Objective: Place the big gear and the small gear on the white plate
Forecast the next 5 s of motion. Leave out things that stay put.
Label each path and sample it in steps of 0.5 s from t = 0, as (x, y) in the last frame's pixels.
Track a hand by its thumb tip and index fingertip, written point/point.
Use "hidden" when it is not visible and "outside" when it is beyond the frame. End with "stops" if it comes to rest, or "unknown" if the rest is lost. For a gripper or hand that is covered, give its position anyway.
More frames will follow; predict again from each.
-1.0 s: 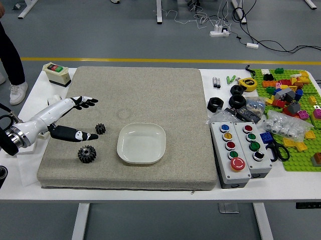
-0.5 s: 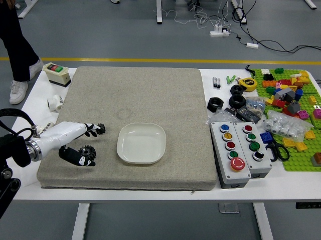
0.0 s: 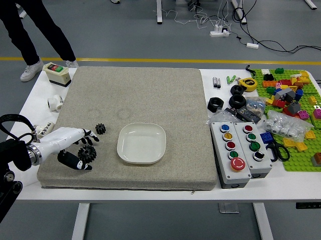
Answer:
big black gear: (87, 154) (87, 154) (90, 149) (107, 144) (135, 142) (149, 142) (155, 141) stops
white and black robot hand: (91, 168)/(98, 140) (86, 164)/(93, 147) (91, 159)/(96, 142) (108, 154)/(114, 137) (135, 152)/(143, 134) (149, 153)/(157, 133) (149, 151)/(157, 118) (132, 137)/(140, 106) (105, 136)/(114, 113) (100, 137)/(106, 121) (104, 134)/(107, 123)

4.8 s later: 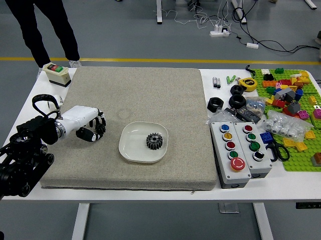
small black gear: (100, 129) (107, 124) (126, 128) (141, 146) (149, 153) (152, 153) stops
white and black robot hand: (101, 136)/(104, 125) (108, 130)/(111, 120) (127, 135)/(132, 125) (139, 150)/(146, 132) (142, 151)/(150, 121) (138, 133)/(143, 100) (119, 111)/(114, 87) (100, 95)/(91, 85) (69, 79)/(73, 79) (56, 81)/(62, 83) (44, 81)/(53, 83)

